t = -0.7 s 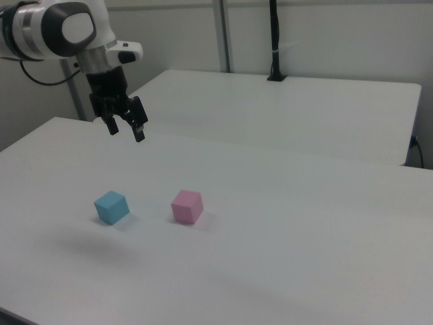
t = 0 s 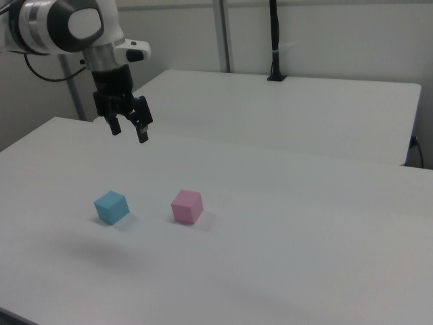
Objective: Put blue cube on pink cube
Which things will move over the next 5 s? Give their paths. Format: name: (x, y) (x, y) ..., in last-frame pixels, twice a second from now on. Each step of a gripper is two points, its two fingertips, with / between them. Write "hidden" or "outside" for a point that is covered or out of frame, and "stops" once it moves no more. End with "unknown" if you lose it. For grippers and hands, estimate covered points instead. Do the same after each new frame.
gripper: (144, 141)/(119, 135) (143, 141)/(118, 135) (145, 146)/(120, 139) (149, 147)/(124, 141) (134, 150)/(109, 145) (92, 144)/(70, 138) (100, 155)/(80, 148) (109, 186)/(89, 178) (116, 212)/(95, 205) (117, 213)/(96, 206) (114, 213)/(101, 209)

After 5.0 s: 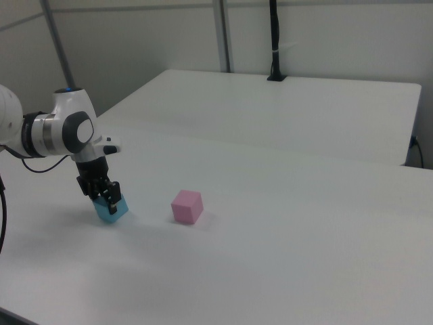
blue cube: (110, 207) (109, 181) (99, 152) (118, 140) (152, 137) (171, 145) (175, 162) (178, 179) (180, 188) stops
gripper: (114, 213)/(101, 209) (115, 194)/(102, 190) (103, 159)/(91, 155) (99, 142)/(85, 139) (153, 142)/(138, 139) (176, 142)/(160, 139) (188, 160)/(172, 156) (188, 185)/(173, 180) (185, 197)/(170, 192) (189, 196)/(166, 190) (186, 170)/(161, 164)

